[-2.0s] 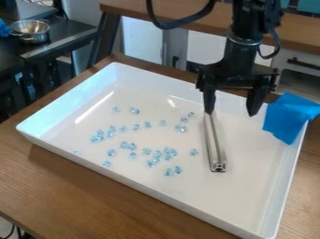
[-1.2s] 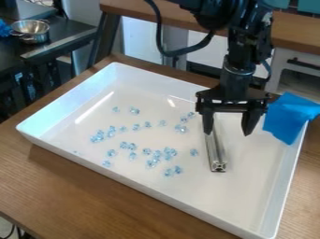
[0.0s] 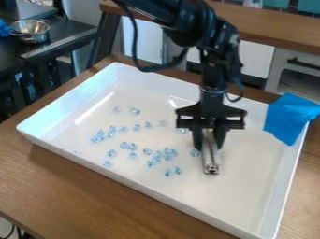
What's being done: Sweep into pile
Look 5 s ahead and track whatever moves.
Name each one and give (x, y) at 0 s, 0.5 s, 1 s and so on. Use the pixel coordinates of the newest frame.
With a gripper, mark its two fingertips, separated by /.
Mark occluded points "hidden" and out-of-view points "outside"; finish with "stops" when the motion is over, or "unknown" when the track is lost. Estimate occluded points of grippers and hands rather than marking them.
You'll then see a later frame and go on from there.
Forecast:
silver metal bar: (209, 143) (182, 136) (134, 130) (87, 124) (91, 102) (146, 76) (206, 95) (204, 111) (192, 113) (141, 101) (112, 103)
blue crystal beads: (142, 141) (139, 141) (132, 141) (125, 141) (124, 141) (124, 141) (124, 141) (124, 141) (123, 140) (121, 138) (119, 139)
black robot gripper: (198, 150)/(219, 149) (173, 143)/(192, 142) (125, 135)/(145, 134) (78, 127)/(98, 126) (83, 109)/(102, 106) (140, 88)/(159, 82) (198, 104)/(218, 97) (195, 119)/(214, 114) (185, 120)/(202, 115) (135, 110)/(151, 104) (106, 111)/(122, 104)

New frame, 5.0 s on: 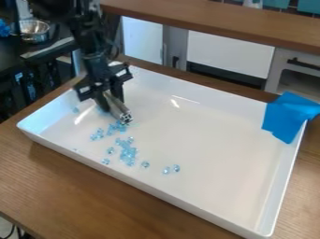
silver metal bar: (112, 103) (97, 112) (82, 120) (111, 104) (176, 111) (201, 139) (192, 154) (164, 149) (128, 138) (97, 126) (83, 106)
blue crystal beads: (119, 139) (114, 141) (109, 142) (109, 142) (109, 142) (109, 142) (109, 142) (102, 141) (91, 139) (80, 137) (68, 133)
black robot gripper: (106, 111)/(122, 104) (91, 121)/(108, 115) (75, 128)/(94, 121) (103, 117)/(122, 110) (167, 122)/(188, 114) (190, 147)/(212, 142) (182, 159)/(203, 158) (156, 152)/(176, 152) (121, 138)/(140, 141) (90, 123)/(109, 128) (76, 107)/(95, 110)

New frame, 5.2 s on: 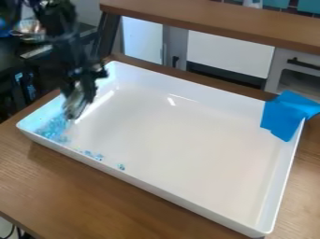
silver metal bar: (78, 98) (125, 112) (153, 161) (157, 154) (131, 146) (112, 141) (93, 137) (87, 131) (136, 120) (202, 126) (225, 148)
blue crystal beads: (63, 131) (63, 131) (64, 133) (64, 133) (63, 133) (62, 134) (60, 135) stops
white tray with blue tape: (167, 138) (168, 139) (170, 142) (170, 142) (170, 142) (170, 144) (170, 145) stops
black robot gripper: (70, 100)/(90, 102) (117, 118)/(138, 118) (142, 160)/(163, 163) (147, 153)/(168, 157) (123, 145)/(143, 149) (104, 140)/(124, 144) (86, 135)/(105, 140) (80, 130)/(100, 135) (127, 125)/(149, 128) (191, 135)/(214, 134) (209, 151)/(234, 150)

